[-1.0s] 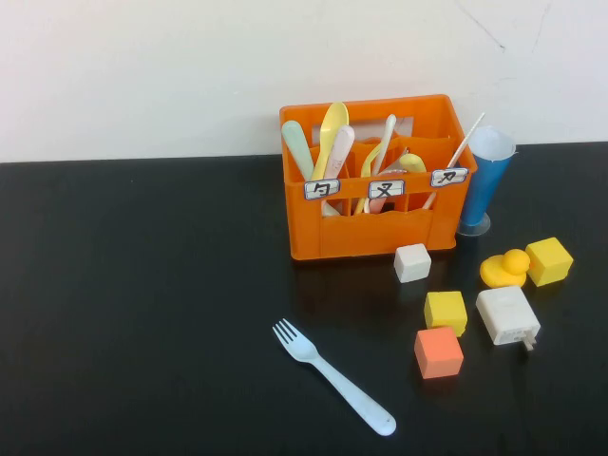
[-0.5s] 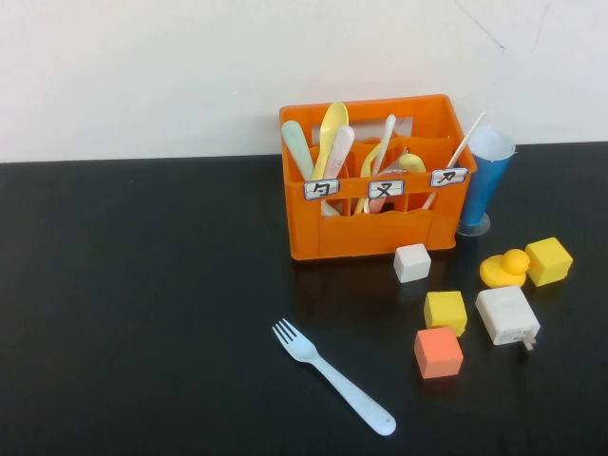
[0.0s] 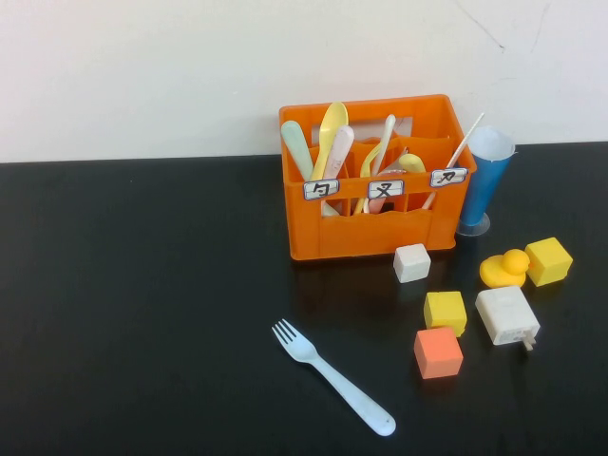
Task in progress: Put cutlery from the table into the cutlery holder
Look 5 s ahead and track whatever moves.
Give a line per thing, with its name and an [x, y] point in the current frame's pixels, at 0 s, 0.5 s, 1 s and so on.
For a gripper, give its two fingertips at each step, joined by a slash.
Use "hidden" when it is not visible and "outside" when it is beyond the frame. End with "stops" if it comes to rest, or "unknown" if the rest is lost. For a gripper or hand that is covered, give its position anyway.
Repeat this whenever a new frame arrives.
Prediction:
light blue plastic fork: [334, 377] [334, 377] [334, 377] [334, 377] [334, 377] [334, 377] [334, 377] [334, 377] [324, 358] [298, 309] [388, 125]
robot's right gripper: outside outside outside outside outside [563, 337]/[563, 337] [430, 363]/[430, 363] [333, 377]/[354, 341] [312, 373]/[330, 346] [288, 296]/[296, 289] [360, 125]/[370, 121]

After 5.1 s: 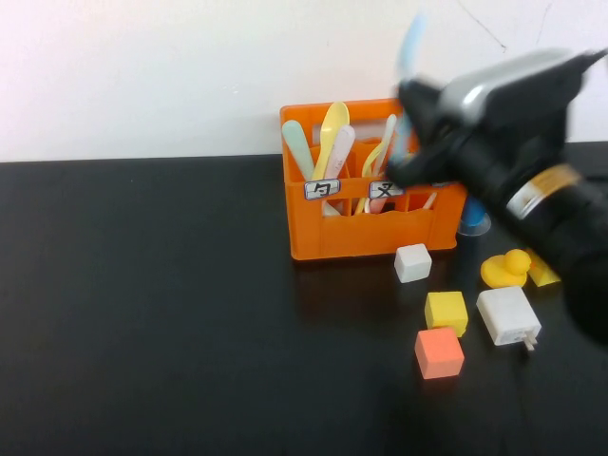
light blue plastic fork: [406, 88] [439, 76] [399, 58] [371, 67] [371, 103] [376, 137] [380, 165] stops
robot's right gripper: [403, 90]/[411, 88] [438, 66]/[443, 65] [396, 30]/[401, 28] [373, 51]/[377, 49] [371, 78]/[375, 76] [367, 79]/[394, 67] [446, 19]/[453, 13] outside outside outside outside

